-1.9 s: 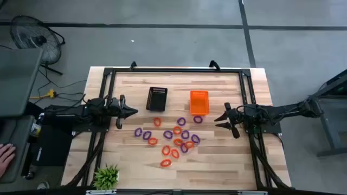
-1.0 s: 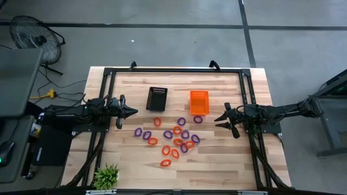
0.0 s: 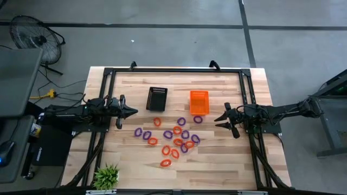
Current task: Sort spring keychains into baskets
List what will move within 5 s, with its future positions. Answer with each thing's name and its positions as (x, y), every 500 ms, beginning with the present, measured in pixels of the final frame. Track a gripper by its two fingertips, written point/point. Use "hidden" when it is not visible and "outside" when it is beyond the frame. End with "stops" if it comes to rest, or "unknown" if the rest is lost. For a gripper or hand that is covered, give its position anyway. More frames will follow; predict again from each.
robot's right gripper: (215, 125)/(214, 122) (215, 125)/(214, 122) (215, 125)/(214, 122) (215, 125)/(214, 122) (215, 125)/(214, 122) (215, 125)/(214, 121) (213, 124)/(213, 120) (201, 133)/(201, 129) (197, 131)/(197, 125) stops

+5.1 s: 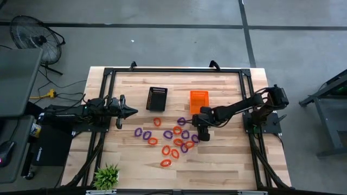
robot's right gripper: (198, 130)/(199, 124) (199, 128)/(199, 127) (196, 128)/(196, 127) (192, 118)/(192, 117) (201, 106)/(201, 105) (197, 106)/(198, 105) (196, 108)/(197, 106) (192, 123)/(194, 120) (197, 135)/(197, 131) (196, 137)/(196, 132) (196, 138)/(195, 134)

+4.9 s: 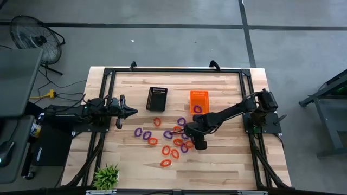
purple spring keychain: hidden hidden hidden hidden (191, 127) hidden hidden hidden hidden hidden (200, 105)
robot's right gripper: (196, 138)/(195, 133) (195, 135)/(196, 132) (195, 134)/(196, 133) (194, 132)/(194, 132) (192, 125)/(193, 124) (199, 103)/(200, 103) (202, 99)/(203, 98) (201, 101)/(202, 100) (201, 102)/(203, 100) (195, 108)/(197, 104) (187, 113)/(187, 108)

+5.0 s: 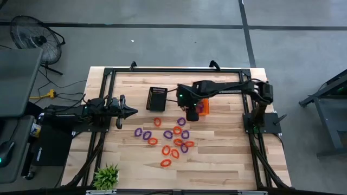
purple spring keychain: (182, 121) (182, 121) (182, 121) (182, 121) (182, 121) (181, 122) (180, 121) (181, 115) (183, 107) hidden hidden
robot's right gripper: (187, 113)/(187, 108) (184, 120)/(182, 115) (182, 121)/(181, 117) (181, 121)/(180, 117) (182, 121)/(180, 117) (182, 121)/(181, 119) (182, 120)/(181, 119) (180, 114)/(180, 113) (191, 102)/(192, 101) (203, 102)/(204, 101) (201, 98)/(202, 97)

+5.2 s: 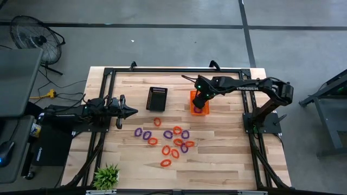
robot's right gripper: (201, 98)/(202, 97) (198, 98)/(200, 96) (189, 114)/(190, 111) (190, 130)/(189, 126) (187, 136)/(186, 132) (189, 139)/(187, 135) (190, 137)/(187, 133) (189, 140)/(187, 136) (189, 140)/(188, 137) (189, 138)/(189, 137) (188, 135)/(188, 134)

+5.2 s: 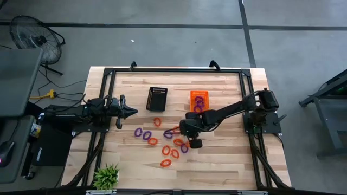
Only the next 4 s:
robot's right gripper: (187, 134)/(187, 133) (189, 126)/(189, 125) (196, 108)/(196, 107) (202, 98)/(203, 97) (200, 101)/(201, 100) (201, 101)/(201, 99) (198, 107)/(199, 104) (192, 126)/(192, 123) (194, 148)/(193, 144)

